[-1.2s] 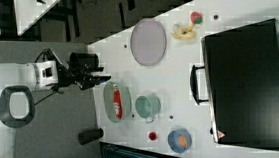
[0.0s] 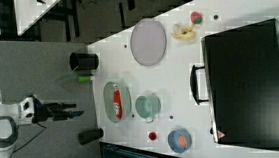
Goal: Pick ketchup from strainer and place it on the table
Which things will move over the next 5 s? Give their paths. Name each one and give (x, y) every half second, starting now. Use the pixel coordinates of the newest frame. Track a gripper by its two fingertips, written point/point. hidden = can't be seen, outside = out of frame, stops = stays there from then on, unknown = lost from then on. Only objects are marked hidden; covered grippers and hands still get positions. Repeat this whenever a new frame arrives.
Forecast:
red ketchup bottle: (117, 103) (117, 103) (117, 103) (117, 103) (117, 103) (116, 101) (114, 100) (103, 96) (85, 90) (99, 80) (127, 67)
black robot gripper: (76, 106)/(84, 113) (90, 109)/(96, 114) (103, 112)/(108, 115) (115, 115)/(119, 115) (119, 112)/(122, 113) (119, 111)/(122, 111) (118, 109)/(122, 110) (106, 105)/(110, 107) (85, 99)/(92, 103) (98, 90)/(105, 95) (128, 80)/(133, 84)

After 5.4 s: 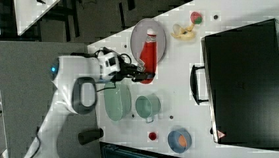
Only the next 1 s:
red ketchup bottle: (148, 58) (158, 66) (168, 74)
black robot gripper: (149, 72)/(154, 76) (156, 81)/(161, 84) (163, 89)/(167, 92)

